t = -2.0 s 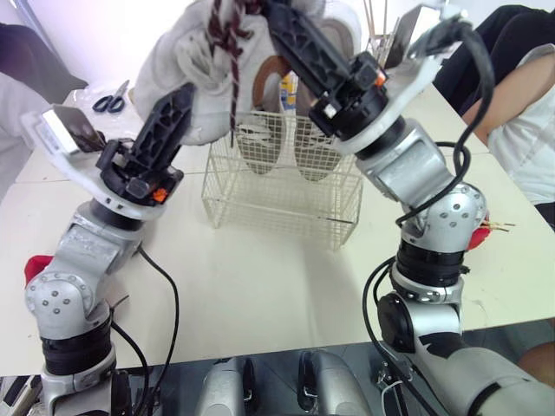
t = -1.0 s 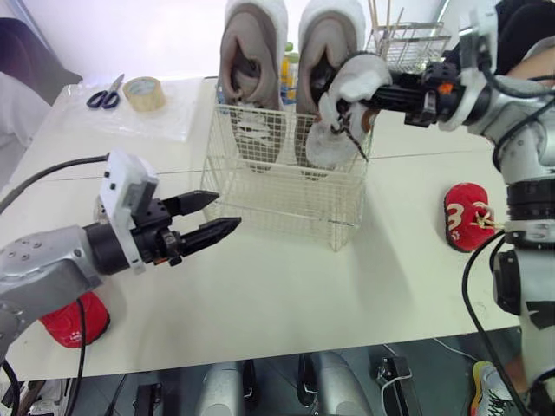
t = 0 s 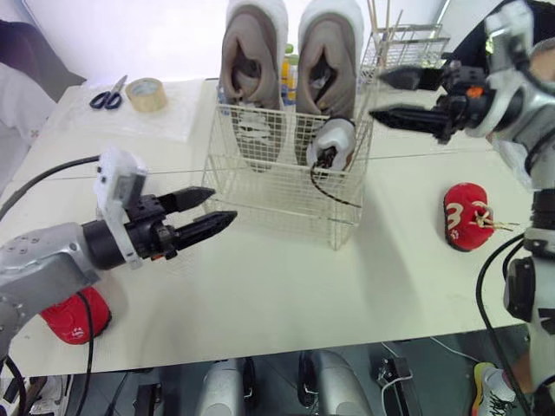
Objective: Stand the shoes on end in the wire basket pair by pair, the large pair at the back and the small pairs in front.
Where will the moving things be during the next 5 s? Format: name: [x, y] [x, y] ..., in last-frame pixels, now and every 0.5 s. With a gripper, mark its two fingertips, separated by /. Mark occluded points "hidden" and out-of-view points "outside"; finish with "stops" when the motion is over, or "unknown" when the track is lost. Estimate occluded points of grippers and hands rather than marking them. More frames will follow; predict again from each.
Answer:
small white shoe: [117, 218] [117, 218] [117, 218] [109, 154] [100, 90] [160, 57] [264, 80] [278, 110] [278, 125] [278, 139] [280, 148]
small red shoe: [67, 300] [67, 300] [67, 300] [68, 298] [69, 297] [69, 296] [72, 293] [76, 290] [74, 292] stops
left gripper: [216, 191]/[238, 213] [30, 153]/[67, 153] [74, 196]/[89, 198] [75, 134]/[90, 138] [76, 72]/[91, 79] [137, 42]/[152, 49] [236, 72]/[251, 77] [240, 105]/[258, 112] [219, 118]/[244, 126] [198, 130]/[230, 140] [205, 157]/[238, 175]
right gripper: [377, 77]/[369, 114] [297, 90]/[316, 156] [265, 145]/[284, 209] [278, 152]/[295, 213] [291, 159]/[305, 216] [316, 154]/[327, 206] [348, 142]/[352, 192] [353, 146]/[353, 195] [347, 139]/[349, 186] [340, 132]/[346, 176] [363, 124]/[366, 160]

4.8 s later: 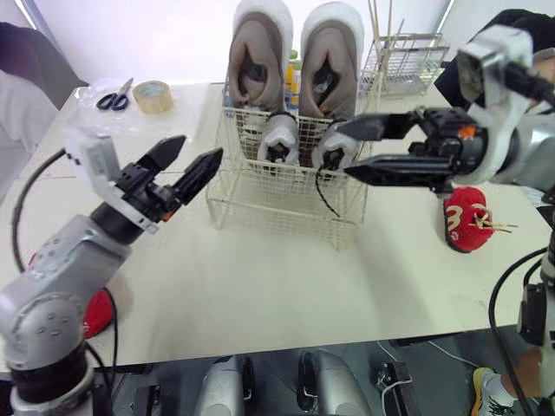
small white shoe: [335, 154] [338, 155] [340, 155] [336, 155] [336, 155] [336, 155] [332, 155] [328, 155] [323, 155] stops
small white shoe: [278, 148] [281, 148] [284, 148] [280, 149] [280, 149] [280, 149] [277, 150] [273, 151] [269, 151] stops
small red shoe: [468, 219] [471, 221] [473, 223] [471, 220] [471, 220] [471, 220] [467, 217] [463, 214] [515, 146] hidden [299, 0]
small red shoe: [71, 295] [75, 292] [78, 290] [78, 290] [78, 290] [78, 290] [76, 294] [73, 297] [69, 302] [65, 306] [65, 306]
left gripper: [186, 137]/[222, 149] [235, 187]/[263, 215] [282, 232]/[302, 275] [316, 250]/[330, 305] [333, 278]/[356, 335] [328, 296]/[350, 356] [322, 291]/[348, 347] [317, 285]/[345, 337] [310, 275]/[339, 324] [234, 243]/[264, 272] [76, 198]/[101, 214]
right gripper: [336, 128]/[343, 171] [403, 117]/[401, 144] [464, 118]/[447, 130] [479, 151]/[434, 158] [503, 218]/[462, 215] [503, 244]/[460, 242] [490, 227]/[453, 229] [478, 211]/[446, 216] [526, 152]/[498, 159] outside [282, 0]/[277, 26]

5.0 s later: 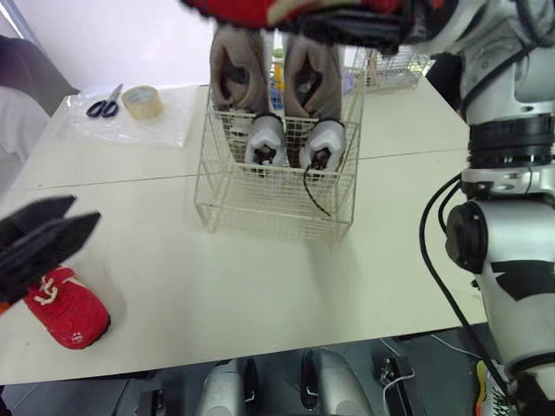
small red shoe: [299, 0] [273, 60] [247, 120] [220, 78] [178, 30] [232, 48] [256, 62] [286, 104] [316, 146] [337, 180] [321, 185]
left gripper: [76, 198]/[101, 214] [125, 170]/[150, 183] [173, 141]/[198, 153] [156, 119]/[175, 116] [132, 78]/[144, 62] [180, 100]/[194, 87] [199, 115]/[213, 104] [204, 144]/[220, 145] [208, 173]/[226, 186] [210, 195]/[230, 219] [202, 191]/[224, 215]
right gripper: [282, 0]/[277, 26] [280, 31]/[278, 85] [277, 62]/[279, 144] [321, 32]/[322, 89] [319, 42]/[334, 36] [290, 9]/[314, 0] [279, 2]/[293, 0] [304, 55]/[313, 61] [329, 108]/[333, 123] [348, 148]/[349, 171] [343, 137]/[348, 167]

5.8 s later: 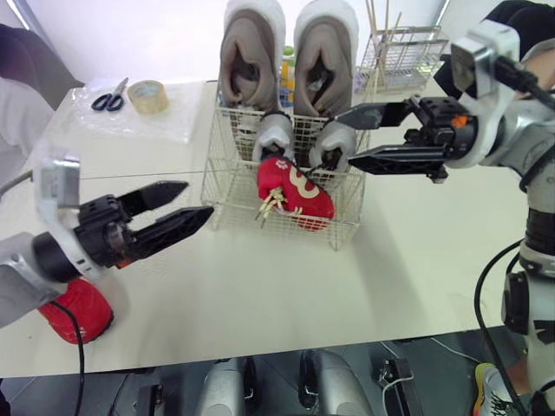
small red shoe: [67, 301] [64, 303] [67, 301] [65, 303] [62, 305] [60, 307] [59, 308] [54, 309] [32, 203] [133, 111] [215, 120]
left gripper: [189, 184]/[214, 209] [54, 195]/[67, 210] outside [4, 279]/[23, 276] [3, 280]/[20, 279] [1, 281]/[13, 285] [19, 284]/[29, 285] [24, 286]/[33, 292] outside [185, 57]/[200, 62] [191, 85]/[206, 91]
right gripper: [335, 118]/[348, 160] [320, 101]/[357, 154] [310, 150]/[361, 216] [306, 175]/[355, 240] [307, 170]/[354, 234] [309, 162]/[354, 225] [310, 162]/[351, 225] [310, 166]/[348, 229] [317, 148]/[344, 211] [332, 129]/[349, 190] [340, 126]/[355, 185]

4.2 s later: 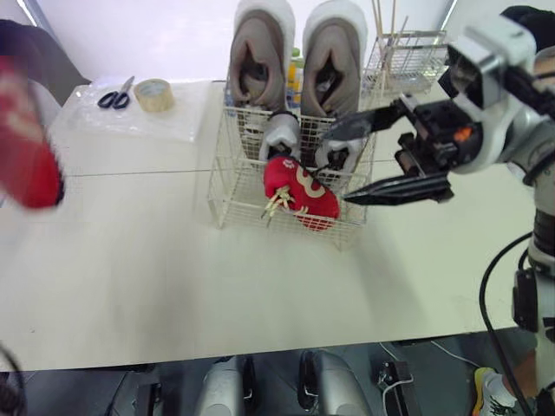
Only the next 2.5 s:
small red shoe: [19, 132] [209, 97] [219, 135] [232, 164] [243, 176] [244, 179]
left gripper: outside [185, 57]/[200, 62] [196, 104]/[210, 110] [205, 138]/[224, 153] [203, 153]/[238, 178] [193, 164]/[238, 185]
right gripper: [322, 136]/[342, 198] [339, 125]/[355, 185] [340, 128]/[355, 185] [339, 130]/[353, 186] [332, 134]/[348, 191] [328, 140]/[345, 196]

